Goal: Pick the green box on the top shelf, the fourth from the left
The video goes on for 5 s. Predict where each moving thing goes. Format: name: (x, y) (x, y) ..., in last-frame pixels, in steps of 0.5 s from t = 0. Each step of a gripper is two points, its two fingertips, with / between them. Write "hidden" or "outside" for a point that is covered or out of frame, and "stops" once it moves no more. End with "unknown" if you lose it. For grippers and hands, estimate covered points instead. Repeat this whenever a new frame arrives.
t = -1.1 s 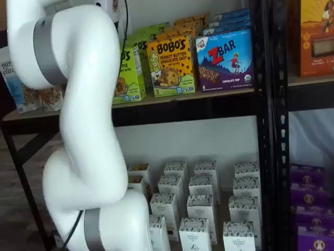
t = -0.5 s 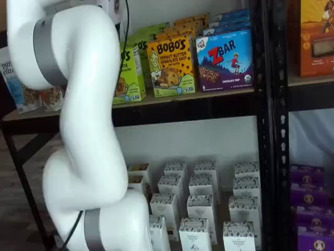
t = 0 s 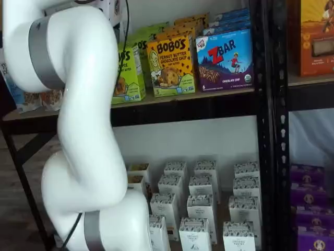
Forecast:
robot gripper: (108, 56)/(114, 49) (110, 56)/(117, 49) (114, 56)/(120, 49) (117, 56)/(123, 50) (120, 58)/(126, 52) (121, 62)/(127, 56) (122, 66)/(128, 59) (122, 67)/(128, 61) stops

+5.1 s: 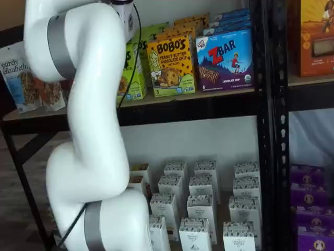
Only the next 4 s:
green Bobo's apple pie box: (123, 73) (121, 72) (120, 68) (119, 69) (122, 75) (126, 82) (129, 88) (132, 93) (134, 96)
robot gripper: (123, 65)/(126, 61) (121, 63)/(125, 60) (119, 59)/(123, 55) (118, 60)/(122, 56) (122, 66)/(126, 61) (127, 72)/(130, 67) (131, 79)/(134, 73) (134, 85)/(137, 79) (136, 88)/(139, 82)

